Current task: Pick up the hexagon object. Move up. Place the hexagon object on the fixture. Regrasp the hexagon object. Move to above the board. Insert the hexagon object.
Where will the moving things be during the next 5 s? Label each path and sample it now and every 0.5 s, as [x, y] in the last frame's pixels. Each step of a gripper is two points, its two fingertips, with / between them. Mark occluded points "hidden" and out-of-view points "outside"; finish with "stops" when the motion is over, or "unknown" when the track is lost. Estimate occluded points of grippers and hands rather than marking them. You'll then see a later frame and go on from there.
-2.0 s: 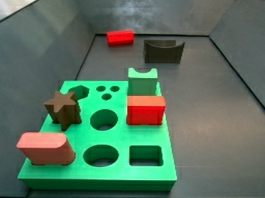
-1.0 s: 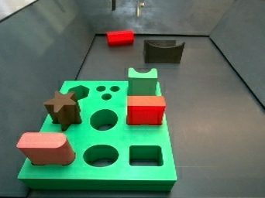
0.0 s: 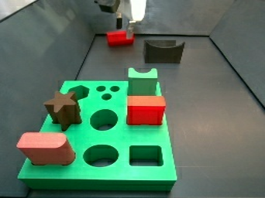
red hexagonal peg: [120, 38] [120, 38] [120, 38] [121, 38] [122, 38] [123, 35] [122, 24] [122, 10] [121, 0] hidden [130, 0]
gripper: [129, 38]/[120, 30] [123, 38]/[117, 30] [122, 42]/[119, 34] [122, 44]/[121, 40] [123, 44]/[122, 40] [124, 42]/[123, 39] [124, 31]/[122, 27] [124, 18]/[122, 15] [123, 0]/outside outside outside

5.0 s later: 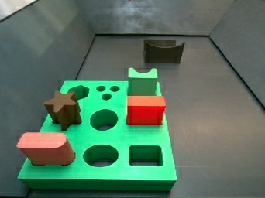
red hexagonal peg: [130, 0] [145, 1] [160, 1] [164, 3] [165, 5] [163, 28] [164, 39] [163, 40] stops
gripper: outside outside [166, 1]/[153, 2] [173, 2]/[161, 3] [171, 11]/[159, 11] [168, 36]/[157, 35] [168, 45]/[158, 45] [175, 47]/[152, 46] [179, 30]/[154, 29] [183, 14]/[156, 12] [189, 2]/outside

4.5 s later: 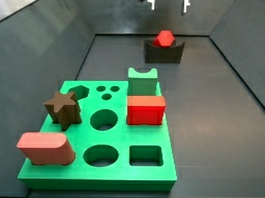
gripper: [183, 14]/[156, 12] [189, 2]/outside [189, 3]/outside [188, 2]/outside outside outside outside [181, 2]/outside [176, 22]/[150, 21] [174, 38]/[150, 38] [174, 44]/[151, 44]

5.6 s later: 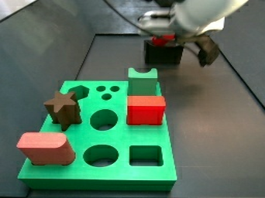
red hexagonal peg: [164, 36] [171, 16] hidden hidden hidden hidden hidden hidden hidden [118, 7] [106, 23]
gripper: [170, 39]/[159, 39] [177, 18]/[165, 19] outside outside outside outside outside outside outside outside [116, 19]/[99, 13]

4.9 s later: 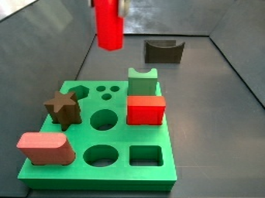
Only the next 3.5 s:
red hexagonal peg: [109, 20] [94, 34] [85, 47] [77, 59] [72, 68] [73, 73] [73, 74] [74, 76]
gripper: [120, 15]/[102, 9] [101, 38]/[87, 31] [90, 52]/[77, 45] [85, 63]/[72, 56] [80, 68]/[67, 60] [81, 74]/[67, 67] [82, 74]/[67, 69] [83, 78]/[68, 73]

